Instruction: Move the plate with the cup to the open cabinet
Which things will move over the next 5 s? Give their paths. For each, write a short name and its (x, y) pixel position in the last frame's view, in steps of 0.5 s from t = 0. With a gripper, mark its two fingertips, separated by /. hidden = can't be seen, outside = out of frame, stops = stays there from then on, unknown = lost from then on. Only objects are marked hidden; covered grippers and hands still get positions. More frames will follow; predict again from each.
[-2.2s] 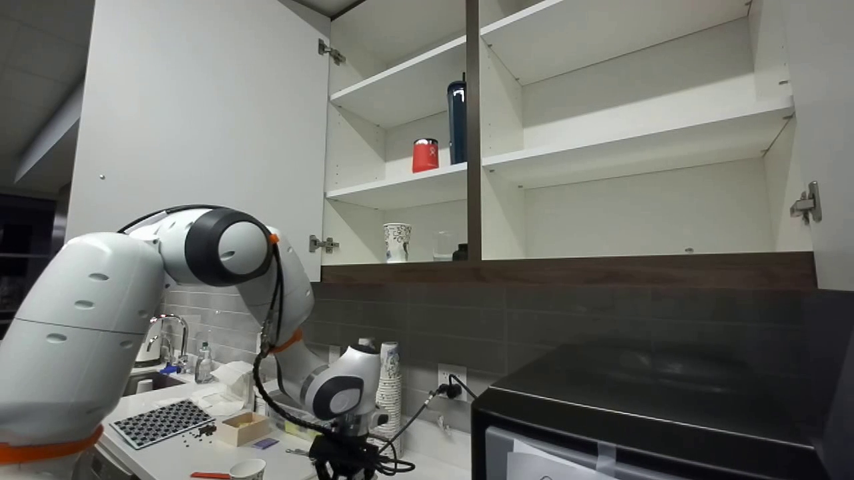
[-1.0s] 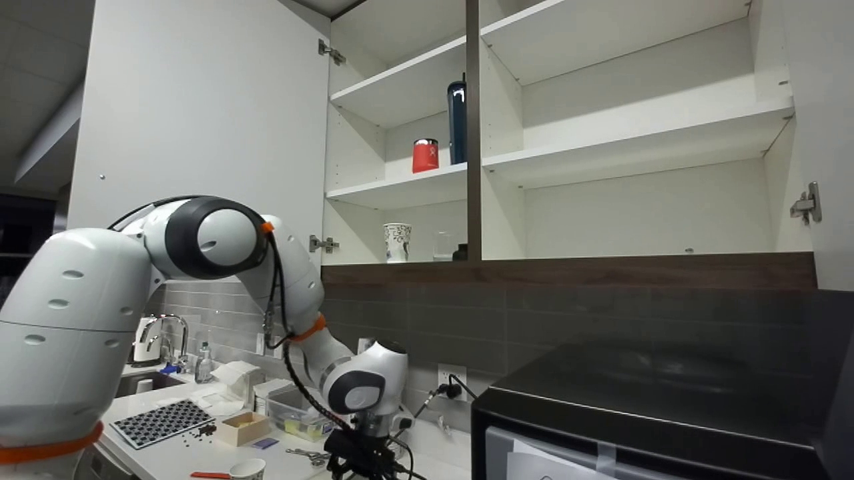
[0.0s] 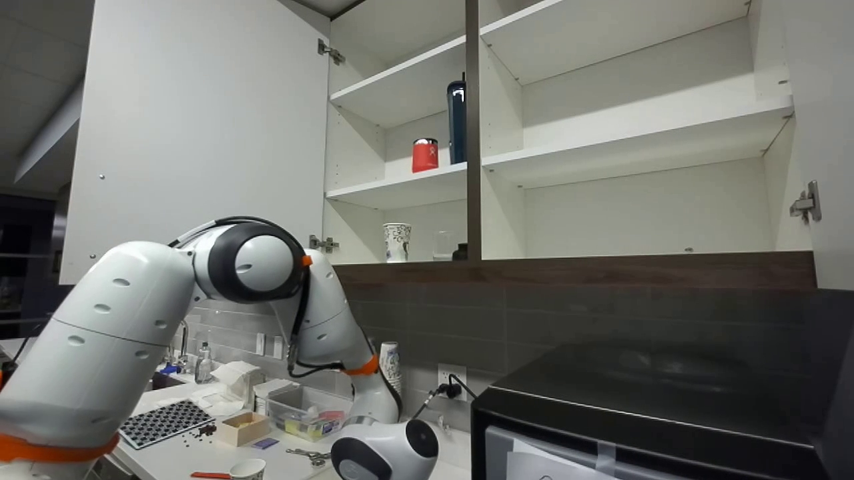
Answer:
blue patterned paper plate: hidden hidden hidden hidden hidden hidden hidden (322, 479) (318, 475) (320, 465) (318, 435)
patterned paper cup: hidden hidden hidden hidden hidden hidden hidden (336, 461) (332, 455) (332, 440) (329, 412)
gripper: outside outside outside outside outside outside outside outside outside outside (341, 444)/(340, 443)

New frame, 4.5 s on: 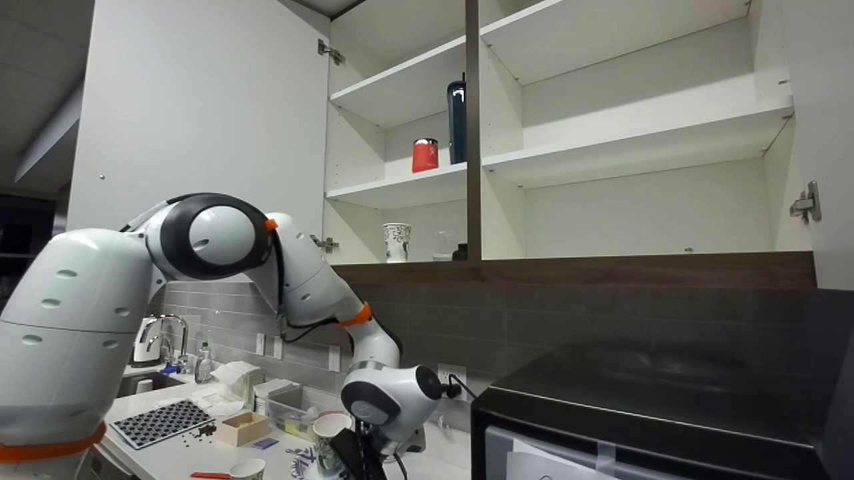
blue patterned paper plate: (320, 464) (318, 433) (314, 424) (309, 401) (312, 375) (317, 349) (325, 330) (331, 318) (334, 305) (330, 302) (325, 296)
patterned paper cup: (332, 439) (329, 410) (324, 401) (316, 381) (320, 357) (326, 333) (331, 314) (334, 303) (334, 290) (329, 286) (324, 280)
gripper: outside (340, 443)/(339, 442) (337, 433)/(336, 432) (333, 415)/(332, 414) (327, 375)/(326, 374) (332, 363)/(331, 362) (336, 342)/(336, 341) (341, 325)/(341, 324) (337, 314)/(337, 313) (337, 314)/(337, 313) (328, 303)/(328, 303)

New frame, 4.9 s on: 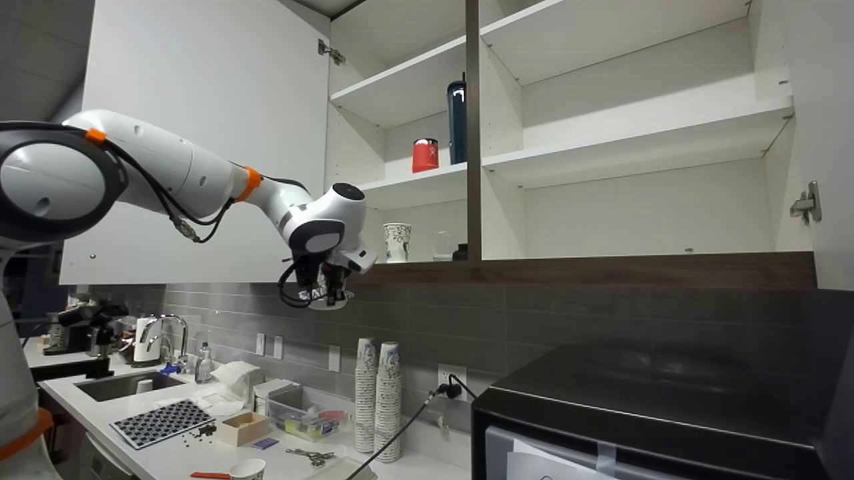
blue patterned paper plate: (326, 299) (321, 281) (320, 264) (327, 253) (334, 252) (343, 252) (353, 252) (359, 253) (363, 255) stops
patterned paper cup: (324, 283) (320, 264) (318, 247) (323, 236) (329, 236) (342, 237) (357, 239) (364, 240) (370, 241) stops
gripper: (331, 306)/(330, 305) (319, 283)/(319, 282) (324, 267)/(324, 267) (334, 255)/(333, 254) (339, 255)/(339, 254) (346, 255)/(346, 255) (354, 255)/(354, 254) (359, 256)/(359, 255) (363, 258)/(363, 257) (365, 258)/(364, 256) (365, 261)/(364, 248)

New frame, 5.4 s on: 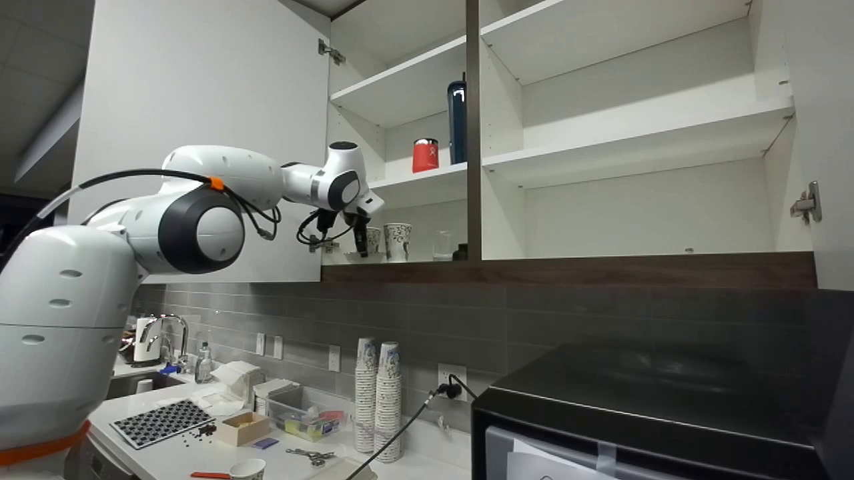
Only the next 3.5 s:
gripper: (365, 257)/(365, 249) (365, 255)/(363, 240) (354, 253)/(353, 238) (339, 255)/(331, 241) (344, 264)/(323, 254) (346, 263)/(317, 258) (340, 274)/(308, 270) unknown

